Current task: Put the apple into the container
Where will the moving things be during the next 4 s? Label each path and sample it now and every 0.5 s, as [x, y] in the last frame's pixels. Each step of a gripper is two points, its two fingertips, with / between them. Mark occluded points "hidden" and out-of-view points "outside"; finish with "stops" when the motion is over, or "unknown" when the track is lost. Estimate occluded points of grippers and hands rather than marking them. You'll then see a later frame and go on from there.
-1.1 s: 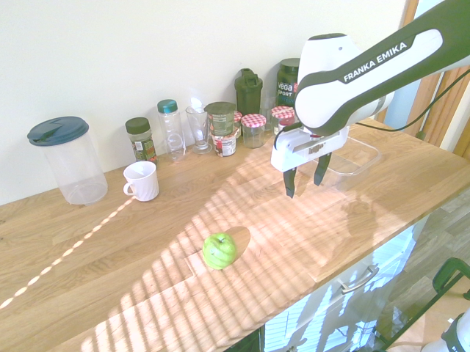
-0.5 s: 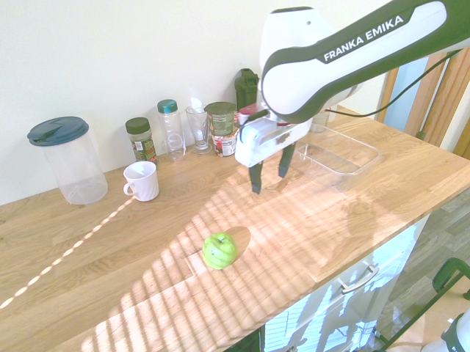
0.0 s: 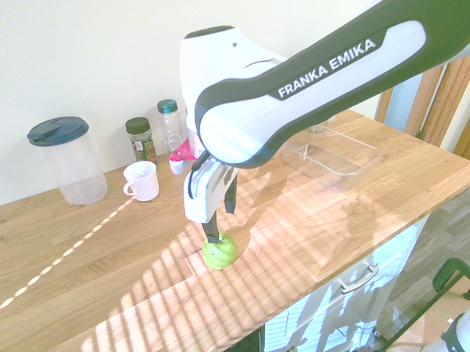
green apple: [219, 251] [219, 251] [219, 249] [223, 218] [259, 162] [321, 134] [335, 147] [331, 155] [330, 156]
robot gripper: [214, 242]/[230, 213] [216, 265]/[226, 232] [214, 271]/[224, 240] [216, 237]/[228, 210] [249, 176]/[266, 156] [309, 145]/[330, 132] [323, 156]/[344, 144] [320, 162]/[341, 150] [318, 161]/[339, 150]

